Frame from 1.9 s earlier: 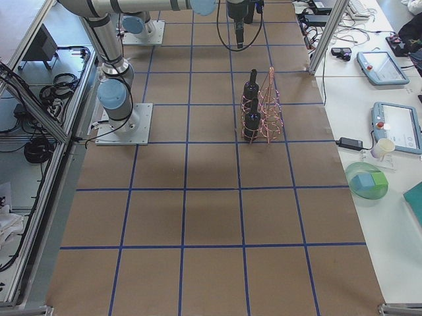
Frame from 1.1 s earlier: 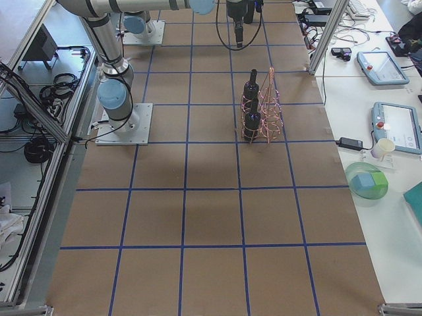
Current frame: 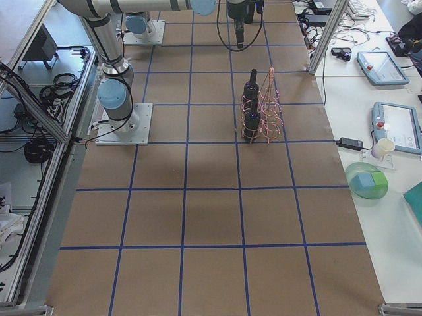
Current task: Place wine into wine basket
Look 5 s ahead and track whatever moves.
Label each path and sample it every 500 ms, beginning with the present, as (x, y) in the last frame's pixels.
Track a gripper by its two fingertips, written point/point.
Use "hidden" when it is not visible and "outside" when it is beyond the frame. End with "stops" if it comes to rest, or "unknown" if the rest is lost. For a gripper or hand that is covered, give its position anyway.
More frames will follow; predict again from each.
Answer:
robot's right gripper: (239, 35)/(240, 48) (238, 37)/(240, 50) (238, 37)/(239, 50) (238, 36)/(239, 50) (238, 36)/(239, 50) (238, 36)/(239, 50) (236, 35)/(237, 49) (229, 35)/(230, 49) stops

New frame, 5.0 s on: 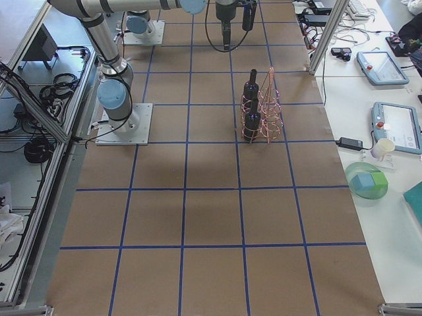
dark wine bottle: (249, 14) (238, 25) (226, 37) (218, 46) (218, 47) (218, 49) (217, 50) stops
robot's left gripper: outside (236, 11)/(237, 14) (222, 22)/(223, 25) (222, 27)/(223, 30) (220, 29)/(221, 33) (221, 30)/(222, 34) (220, 32)/(221, 35) (220, 33)/(221, 36) (219, 31)/(221, 37) (222, 27)/(225, 34) (235, 5)/(237, 13)

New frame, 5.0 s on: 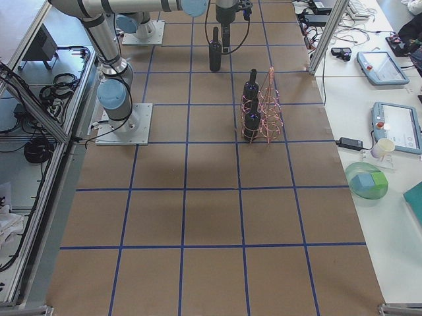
dark wine bottle: (215, 53) (215, 53) (215, 53) (215, 53) (215, 53) (216, 52) (217, 52) (218, 51) (220, 52) (222, 56) (223, 60)
robot's left gripper: (235, 5)/(237, 13) outside/(230, 2) stops
robot's right gripper: (225, 39)/(226, 53) (225, 34)/(228, 46) (226, 26)/(231, 36) (219, 22)/(224, 31) (215, 26)/(220, 35) (213, 30)/(218, 38) (215, 32)/(217, 37) (217, 31)/(219, 35) (219, 27)/(221, 30) (216, 25)/(219, 28) (220, 30)/(223, 33)

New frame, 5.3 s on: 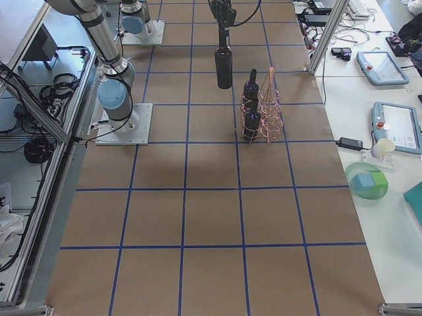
dark wine bottle: (224, 63) (231, 69) (239, 75) (245, 80) (252, 85) (258, 90) stops
robot's right gripper: (223, 34)/(227, 38) (230, 41)/(235, 45) (238, 50)/(244, 54) (250, 57)/(256, 61) (256, 63)/(262, 67) (258, 67)/(264, 71) (259, 70)/(265, 73) (258, 70)/(264, 74) (253, 68)/(259, 72) (255, 69)/(261, 73) (259, 72)/(265, 75)

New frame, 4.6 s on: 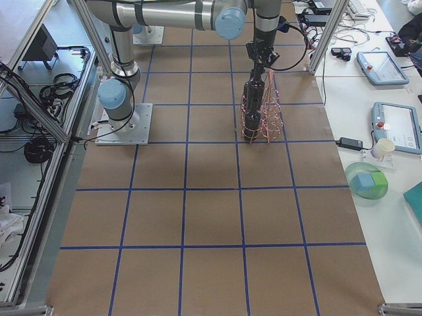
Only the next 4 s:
robot's right gripper: (256, 70)/(262, 73) (259, 73)/(265, 76) (257, 73)/(263, 77) (255, 72)/(265, 78) (250, 62)/(266, 72) (240, 47)/(249, 60) (231, 37)/(233, 51) (229, 34)/(230, 47) (229, 35)/(230, 48)

